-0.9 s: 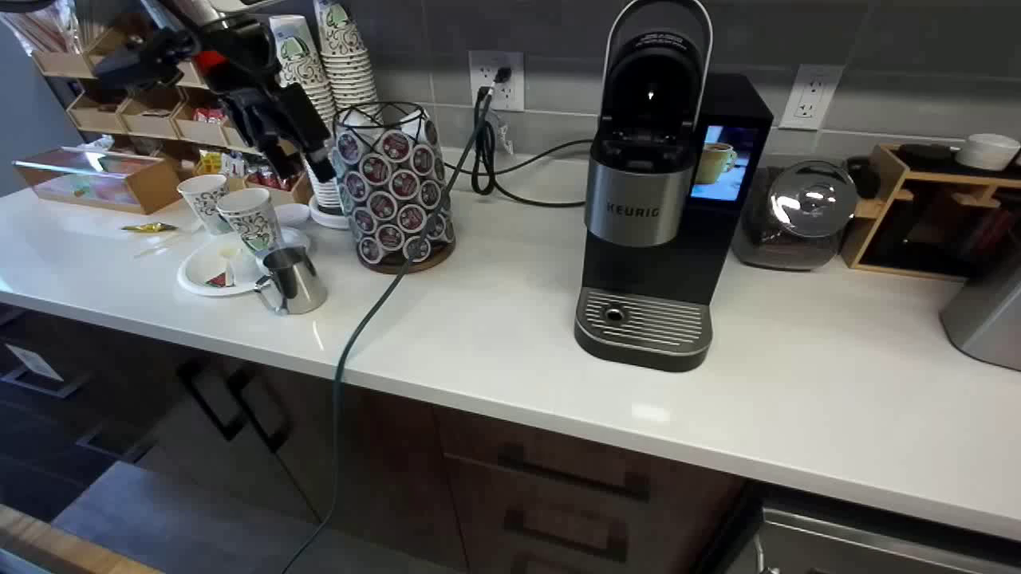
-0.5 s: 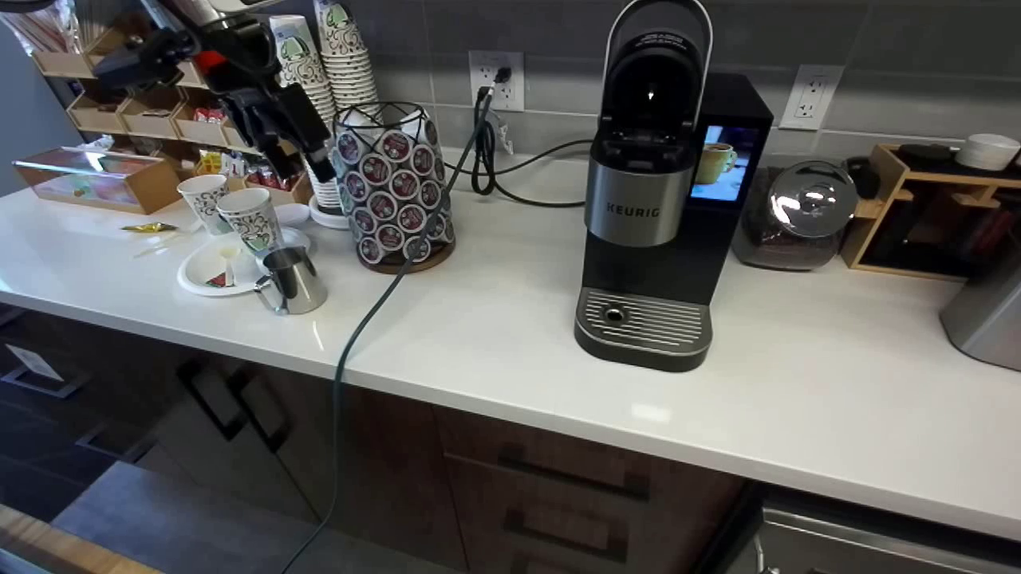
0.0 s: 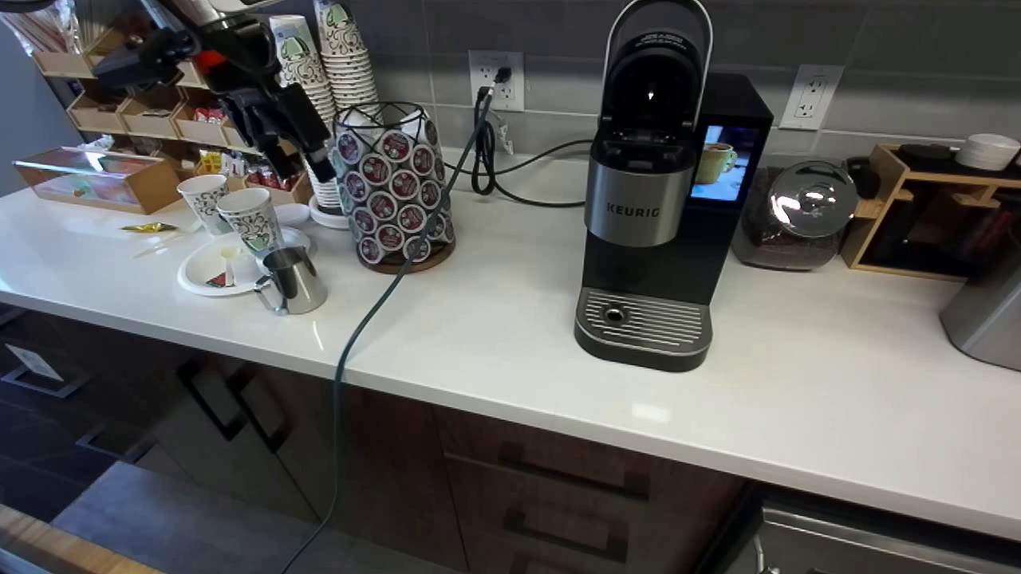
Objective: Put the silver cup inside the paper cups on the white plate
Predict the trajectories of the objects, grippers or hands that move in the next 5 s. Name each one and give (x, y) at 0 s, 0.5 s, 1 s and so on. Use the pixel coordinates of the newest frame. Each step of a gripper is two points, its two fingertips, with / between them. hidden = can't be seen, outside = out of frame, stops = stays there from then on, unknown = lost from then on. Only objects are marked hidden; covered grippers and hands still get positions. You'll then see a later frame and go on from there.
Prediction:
silver metal cup with handle: (292, 281) (292, 281) (292, 281) (292, 281) (293, 281) (300, 278) (295, 272) (264, 197) (200, 163) (199, 153) (207, 145)
gripper: (329, 179)/(291, 178) (329, 179)/(291, 178) (309, 205)/(269, 200) (319, 241)/(279, 232) (331, 268)/(295, 256) (330, 273)/(314, 268) (312, 267)/(310, 267) (279, 183)/(277, 184) (210, 139)/(208, 140) (216, 130)/(214, 132) (220, 126)/(218, 128)

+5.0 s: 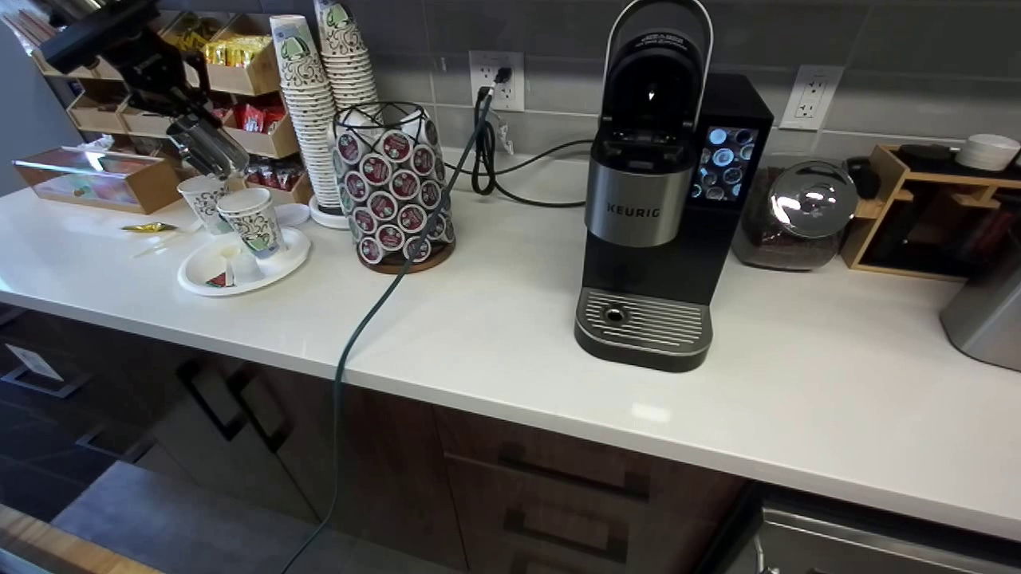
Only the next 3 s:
silver metal cup with handle: (207, 145) (216, 157) (224, 174) (227, 178) (230, 181) stops
gripper: (220, 126)/(218, 128) (229, 141)/(227, 142) (238, 155)/(236, 157) (238, 160)/(236, 161) (250, 164)/(240, 168) (247, 119)/(211, 139) (200, 104)/(152, 135)

